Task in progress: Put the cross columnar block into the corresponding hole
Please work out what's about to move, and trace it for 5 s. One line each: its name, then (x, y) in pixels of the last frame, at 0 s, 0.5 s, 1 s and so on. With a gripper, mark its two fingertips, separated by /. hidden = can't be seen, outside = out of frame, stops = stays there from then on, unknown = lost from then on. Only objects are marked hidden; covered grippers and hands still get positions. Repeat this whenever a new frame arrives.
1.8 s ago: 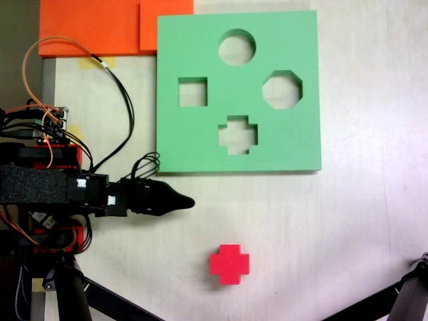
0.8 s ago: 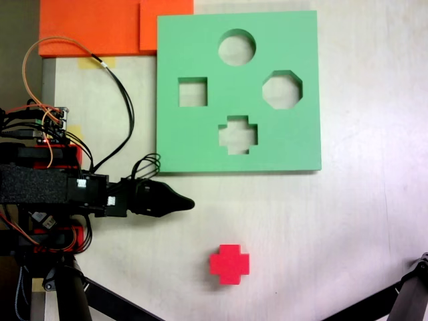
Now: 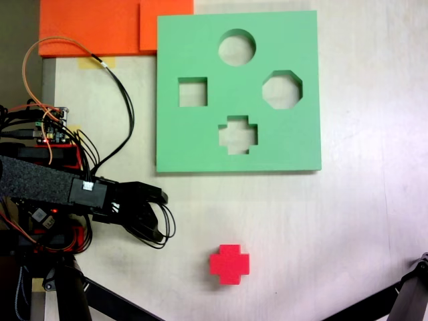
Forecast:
black robot gripper: (167, 200)/(161, 240) (160, 199)/(155, 238) (157, 198)/(151, 240) (157, 197)/(149, 247) (171, 202)/(165, 257) (193, 219)/(191, 273) (207, 233)/(206, 287) (217, 240)/(216, 293) (225, 243)/(223, 297) (229, 244)/(227, 300) (230, 244)/(228, 298)

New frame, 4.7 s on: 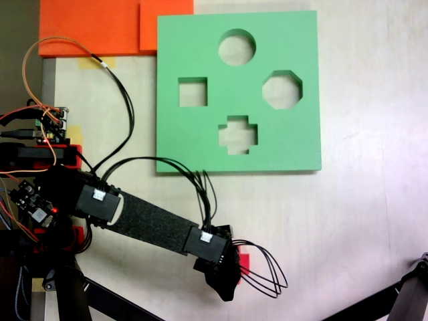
red cross-shaped block: (229, 264) (230, 261) (230, 258) (229, 258) (225, 259) (210, 258) (211, 246) (219, 208) (226, 169) (223, 147) (230, 135)
black robot gripper: (230, 245)/(228, 300) (229, 243)/(228, 296) (229, 241)/(227, 292) (227, 240)/(224, 286) (224, 240)/(221, 286) (210, 238)/(205, 281) (208, 226)/(202, 270) (213, 188)/(209, 232) (219, 149)/(215, 192) (216, 127)/(213, 170) (223, 116)/(220, 158)

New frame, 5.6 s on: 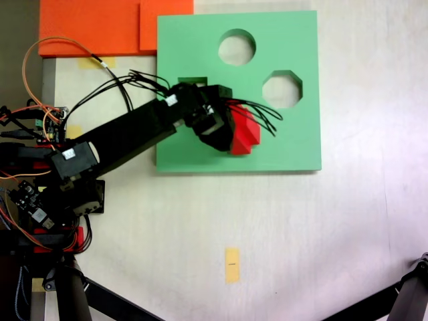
black robot gripper: (229, 108)/(227, 150) (227, 104)/(225, 146) (227, 104)/(225, 146) (228, 106)/(226, 147) (229, 108)/(227, 148) (233, 110)/(232, 150) (234, 114)/(227, 173) (229, 110)/(226, 169) (217, 150)/(215, 186) (203, 200)/(203, 208) (196, 203)/(196, 205)

